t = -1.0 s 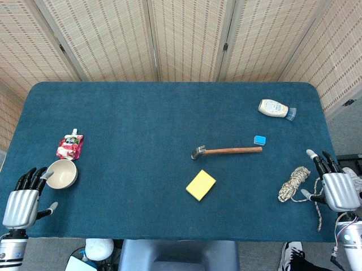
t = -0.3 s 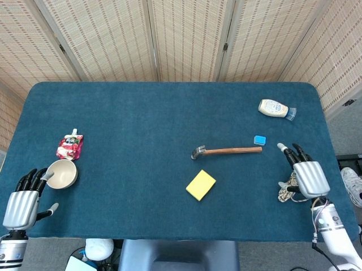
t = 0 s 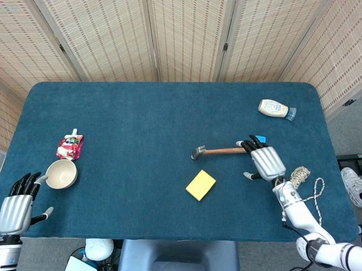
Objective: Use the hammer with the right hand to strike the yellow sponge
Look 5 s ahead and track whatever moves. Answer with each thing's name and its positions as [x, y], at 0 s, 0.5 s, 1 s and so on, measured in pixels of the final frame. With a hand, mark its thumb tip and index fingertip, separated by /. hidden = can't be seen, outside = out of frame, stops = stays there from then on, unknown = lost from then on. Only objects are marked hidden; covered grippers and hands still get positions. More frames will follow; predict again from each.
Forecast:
claw hammer with wooden handle: [225, 151] [225, 151] [225, 151] [225, 151] [225, 151] [225, 151] [225, 151] [233, 150] [234, 155] [234, 166] [242, 171]
left robot hand: [52, 208]/[47, 177] [45, 212]/[38, 181] [44, 214]/[37, 182] [43, 214]/[36, 183] [43, 214]/[36, 183] [42, 215]/[35, 184] [41, 216]/[34, 186] [43, 216]/[36, 186] [44, 216]/[38, 185] stops
right robot hand: [245, 173]/[237, 143] [216, 162]/[209, 139] [214, 160]/[209, 146] [213, 158]/[209, 147] [212, 156]/[208, 146] [213, 154]/[209, 146] [212, 153]/[209, 146] [217, 153]/[214, 145] [216, 159]/[213, 152] [217, 172]/[213, 165] [225, 177]/[219, 169]

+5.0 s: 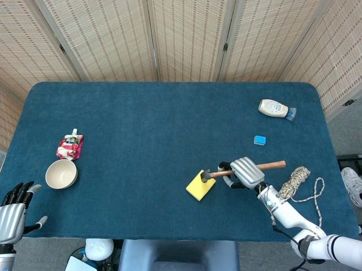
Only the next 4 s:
claw hammer with wooden handle: [242, 171] [240, 173] [240, 169] [237, 170] [238, 172] [239, 170] [238, 155] [215, 151] [212, 146]
right robot hand: [225, 177]/[219, 169] [223, 179]/[219, 172] [223, 174]/[218, 168] [220, 175]/[216, 168] [221, 178]/[217, 171] [222, 175]/[217, 168] [222, 157]/[218, 149] [202, 156]/[199, 149] [221, 156]/[217, 125]

